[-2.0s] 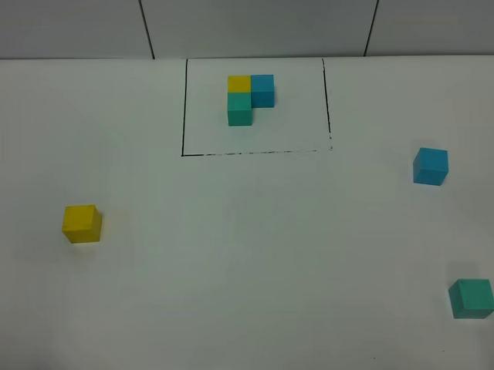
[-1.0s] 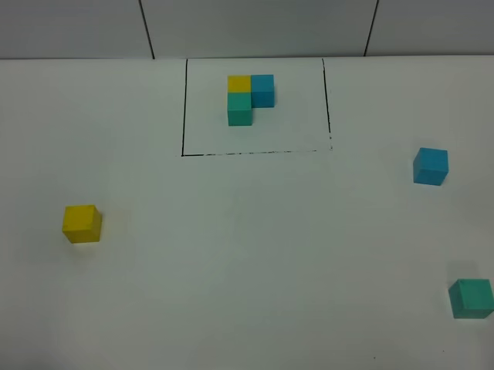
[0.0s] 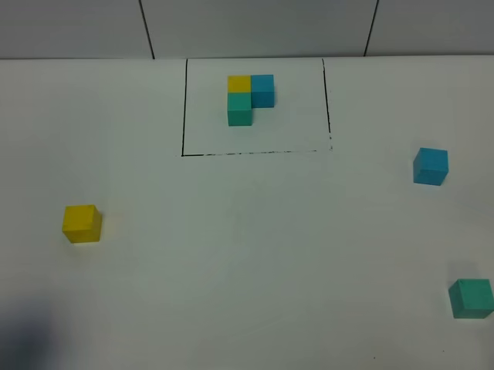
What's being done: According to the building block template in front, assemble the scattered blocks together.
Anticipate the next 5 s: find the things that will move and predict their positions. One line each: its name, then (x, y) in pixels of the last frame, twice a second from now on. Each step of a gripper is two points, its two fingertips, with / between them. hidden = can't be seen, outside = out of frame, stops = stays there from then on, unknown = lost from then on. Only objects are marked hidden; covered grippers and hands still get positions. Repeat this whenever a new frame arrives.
yellow cube: (82, 224) (82, 224) (82, 224) (82, 224) (82, 224) (82, 224) (82, 224) (82, 224) (82, 224) (101, 194) (192, 168)
left gripper: outside (0, 245)/(22, 244) (0, 227)/(49, 228) (16, 217)/(84, 219) (22, 230)/(90, 224) (31, 233)/(96, 227) (37, 227)/(101, 221) (49, 230)/(112, 226) (63, 227)/(101, 226) (81, 188)/(119, 201) (186, 166)/(205, 185)

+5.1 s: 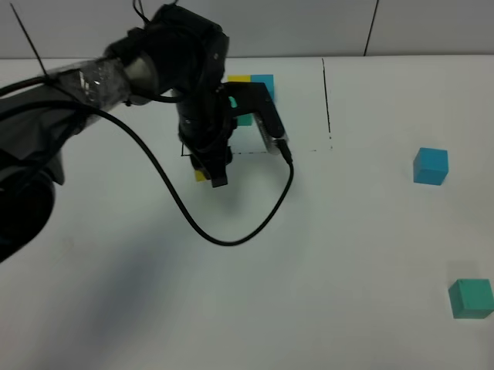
yellow cube: (207, 163) (229, 166) (252, 169) (261, 170) hidden (261, 170) stops
left gripper: (202, 162)/(219, 183) (226, 164)/(237, 187) (250, 166)/(255, 192) (260, 164)/(262, 195) (251, 149)/(254, 186) (217, 115)/(226, 147) (123, 51)/(144, 76) outside outside outside outside

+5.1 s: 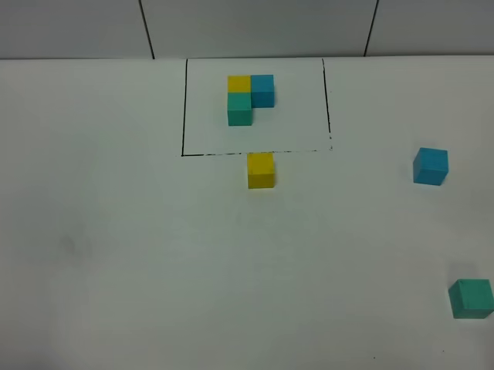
blue cube: (431, 166) (431, 166) (431, 166) (431, 166) (431, 166) (431, 166) (431, 166) (431, 166) (431, 166) (432, 167) (406, 163)
right gripper: outside outside outside outside outside (464, 210)/(492, 217) (421, 162)/(485, 168) (403, 161)/(473, 165) (400, 173)/(462, 176) (409, 180)/(454, 181) (394, 184)/(419, 171)

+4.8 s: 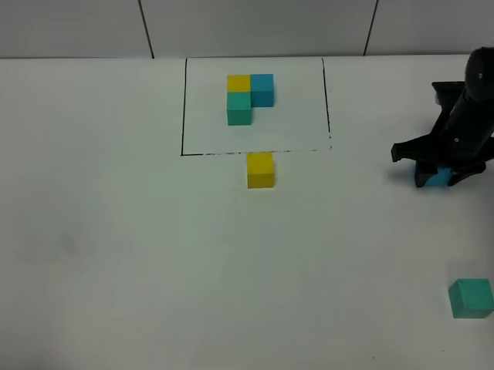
blue cube: (434, 168) (360, 159) (314, 160) (302, 164) (297, 169) (292, 169) (290, 169) stops
right gripper: (419, 185)/(451, 184) (358, 181)/(369, 157) (324, 178)/(321, 152) (311, 182)/(309, 155) (306, 187)/(305, 160) (301, 187)/(300, 160) (299, 188)/(297, 162) (295, 188)/(294, 162) (295, 188)/(293, 162) (297, 189)/(295, 161) (301, 188)/(298, 154)

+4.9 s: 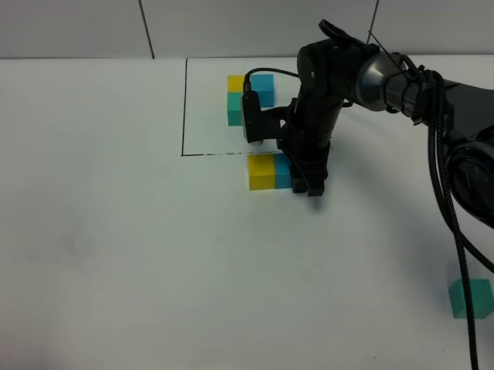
green cube: (472, 298) (472, 298) (472, 298) (472, 298) (472, 298) (472, 298) (472, 298) (471, 298) (469, 296) (467, 294) (377, 249)
right gripper: (300, 191)/(296, 158) (308, 181)/(308, 144) (383, 215)/(442, 193) (426, 265)/(485, 257) (436, 302)/(492, 298) (434, 308)/(492, 304) (431, 313)/(492, 309) (438, 314)/(492, 311) (444, 312)/(488, 311) (448, 310)/(485, 311) (360, 264)/(394, 266)

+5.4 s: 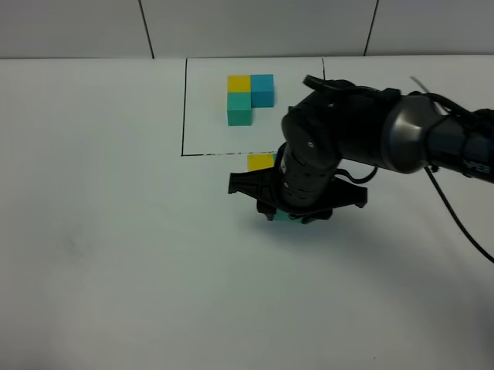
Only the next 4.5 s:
green cube: (289, 204) (277, 207) (268, 208) (266, 203) (266, 202) (264, 199) (263, 196) stops
right gripper: (271, 218)/(305, 221) (260, 224)/(294, 223) (252, 227)/(284, 224) (251, 221)/(282, 219) (250, 220)/(281, 217) (249, 217)/(280, 214) (248, 213)/(278, 211) stops

